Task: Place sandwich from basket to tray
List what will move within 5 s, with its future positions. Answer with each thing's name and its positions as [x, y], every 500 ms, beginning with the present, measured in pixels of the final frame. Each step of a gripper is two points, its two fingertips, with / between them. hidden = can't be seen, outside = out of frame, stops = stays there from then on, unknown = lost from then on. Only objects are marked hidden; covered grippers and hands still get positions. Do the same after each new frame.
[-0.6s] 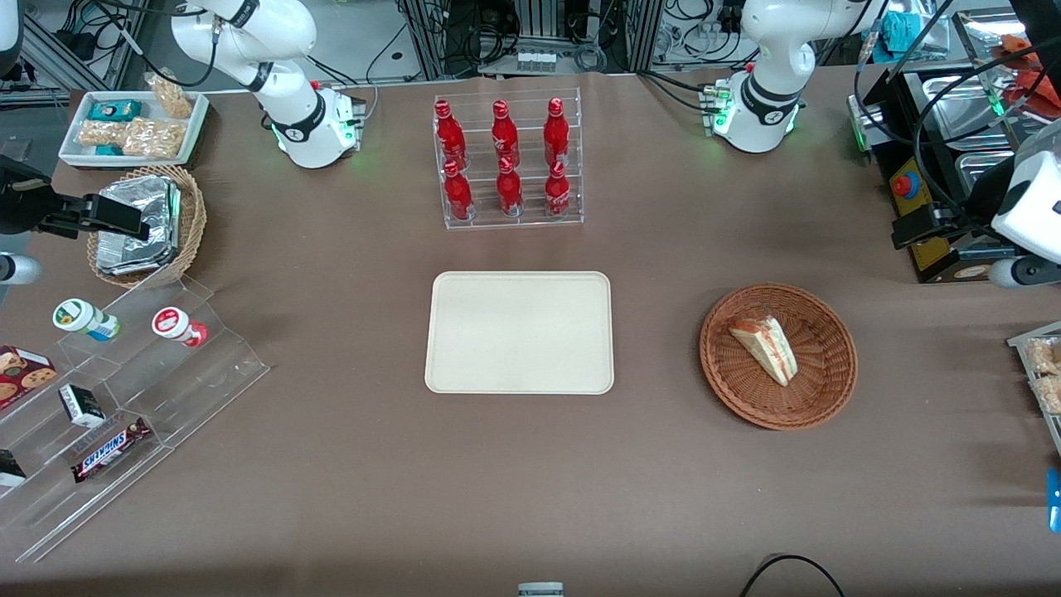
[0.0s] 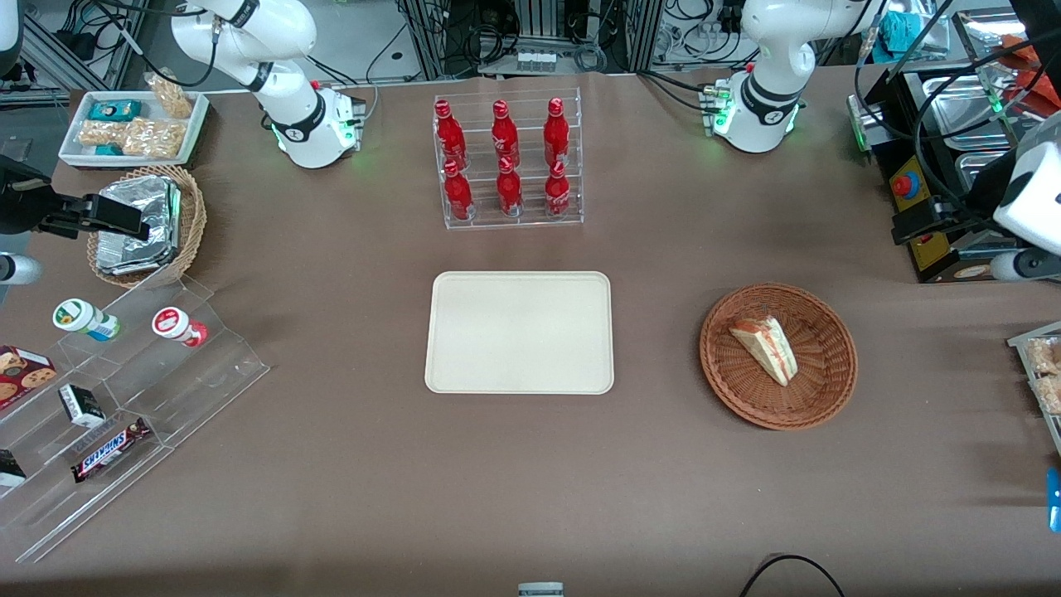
wedge sandwich: [766, 348] [766, 348] [766, 348] [766, 348] [766, 348] [765, 348] [755, 349] [715, 343] hidden [527, 310] [526, 312]
gripper: [897, 238]/[968, 226] [853, 307]/[913, 296] [800, 371]/[840, 346] [752, 381]/[786, 354] [759, 370]/[795, 343] [754, 367]/[788, 339] [757, 363]/[774, 349] [752, 360]/[759, 356] [638, 332]/[646, 330] [544, 310]/[552, 310] [516, 309]/[540, 308]

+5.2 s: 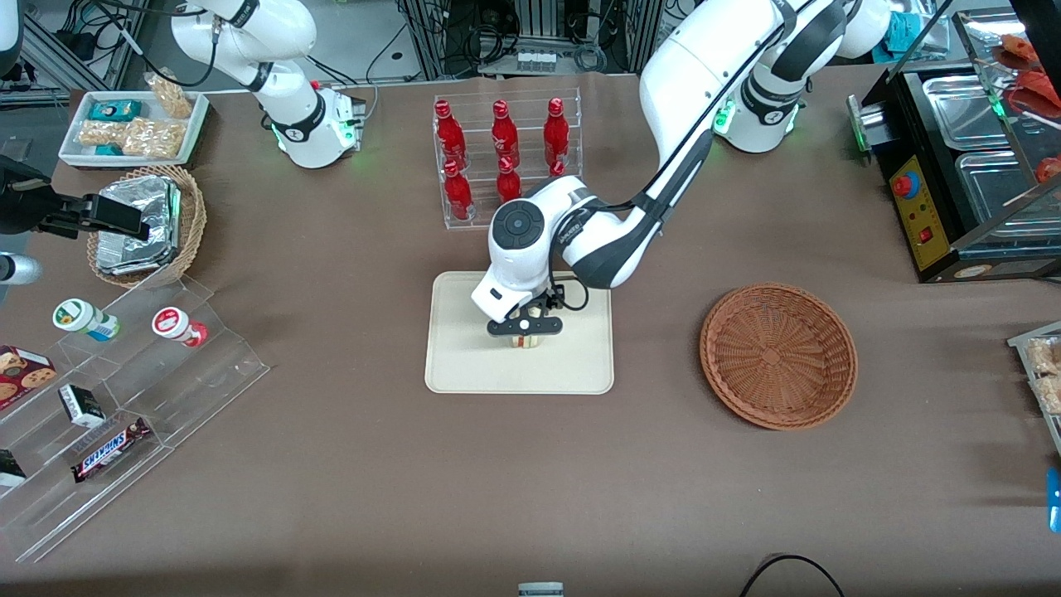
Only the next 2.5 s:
gripper: [507, 314]/[544, 312] [567, 322]/[617, 311] [765, 260]/[831, 250] [901, 209]/[976, 202] [875, 193]/[948, 189] [888, 176]/[962, 170]

